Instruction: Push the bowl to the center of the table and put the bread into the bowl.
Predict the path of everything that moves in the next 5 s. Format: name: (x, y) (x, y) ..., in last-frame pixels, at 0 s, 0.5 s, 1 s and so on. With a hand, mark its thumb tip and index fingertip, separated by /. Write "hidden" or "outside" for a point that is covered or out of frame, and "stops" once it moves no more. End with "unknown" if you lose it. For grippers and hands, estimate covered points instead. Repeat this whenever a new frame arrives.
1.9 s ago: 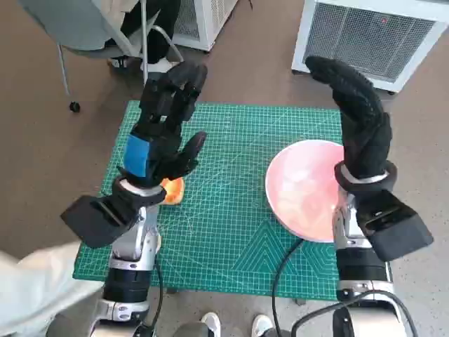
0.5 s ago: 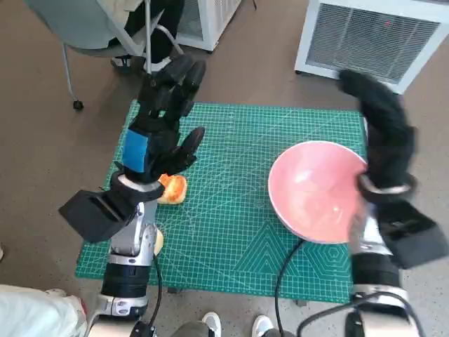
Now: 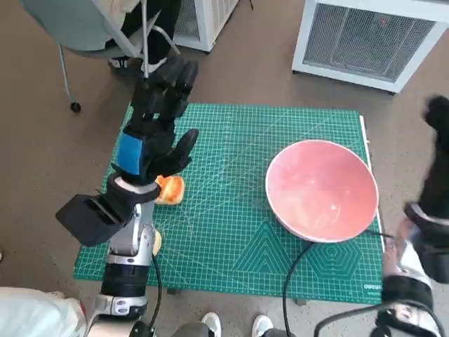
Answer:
pink bowl: (321, 191) (321, 191) (321, 191) (321, 191) (304, 178) (284, 172) (264, 168) stops
hand on the left: (196, 131)/(194, 63) (194, 130)/(193, 65) (193, 130)/(191, 65) (188, 131)/(186, 65) (182, 133)/(179, 67) (172, 133)/(166, 69) (168, 134)/(159, 70) (164, 139)/(149, 75) (147, 154)/(148, 96) (148, 184)/(164, 130) (148, 203)/(173, 150)
hand on the right: (448, 159)/(431, 100) (448, 180)/(436, 140) (433, 183)/(395, 160) (406, 169)/(366, 156) (385, 152)/(347, 143) (370, 137)/(331, 129) (344, 124)/(309, 120) (357, 114)/(320, 109) (387, 98)/(333, 69) (389, 117)/(322, 65) (386, 124)/(318, 68)

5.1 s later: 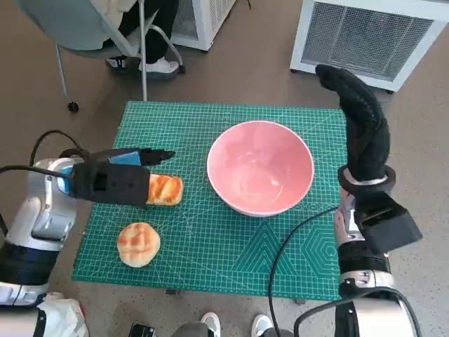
oblong bread loaf: (156, 189) (156, 189) (156, 189) (156, 188) (156, 181) (165, 152) (201, 122) (232, 116) (246, 141) (249, 156) (254, 162)
hand on the left: (147, 206)/(175, 153) (152, 207)/(178, 157) (157, 207)/(182, 159) (161, 206)/(187, 166) (160, 198)/(187, 169) (167, 172)/(196, 140) (201, 143)/(233, 108) (230, 136)/(264, 103) (242, 156)/(277, 128) (231, 167)/(269, 130) (195, 184)/(237, 131)
hand on the right: (386, 125)/(318, 68) (384, 125)/(317, 69) (383, 125)/(315, 70) (382, 125)/(313, 70) (381, 126)/(313, 71) (382, 126)/(314, 72) (382, 126)/(314, 72) (384, 127)/(316, 73) (388, 129)/(320, 74) stops

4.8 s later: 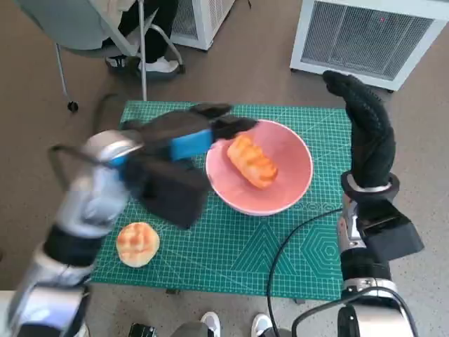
round bread bun: (140, 244) (140, 244) (140, 244) (140, 244) (140, 244) (140, 243) (137, 232) (133, 193) (142, 138) (214, 112) (239, 145)
hand on the left: (215, 172)/(257, 122) (166, 203)/(207, 145) (116, 234)/(158, 168) (120, 246)/(162, 186) (123, 258)/(165, 205) (130, 264)/(168, 222) (135, 251)/(164, 222) (133, 212)/(158, 184) (145, 159)/(168, 126) (213, 133)/(241, 106) (234, 165)/(268, 136)
hand on the right: (392, 131)/(325, 74) (386, 130)/(318, 76) (379, 128)/(311, 77) (378, 127)/(309, 76) (377, 126)/(307, 76) (377, 125)/(306, 75) (378, 125)/(307, 74) (379, 124)/(309, 74) (380, 123)/(310, 73) (377, 121)/(307, 72) (384, 122)/(314, 71)

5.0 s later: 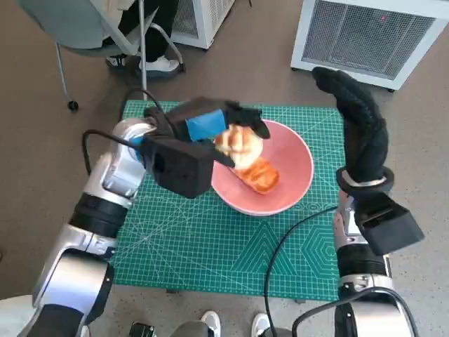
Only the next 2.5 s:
round bread bun: (239, 145) (246, 192) (258, 192) stops
hand on the left: (234, 165)/(268, 136) (240, 167)/(281, 118) (246, 148)/(276, 72) (243, 120)/(235, 24) (236, 106)/(214, 8) (231, 105)/(214, 12)
hand on the right: (384, 122)/(314, 71) (393, 124)/(324, 68) (403, 118)/(333, 63) (421, 103)/(336, 47) (430, 93)/(336, 36) (432, 90)/(335, 33)

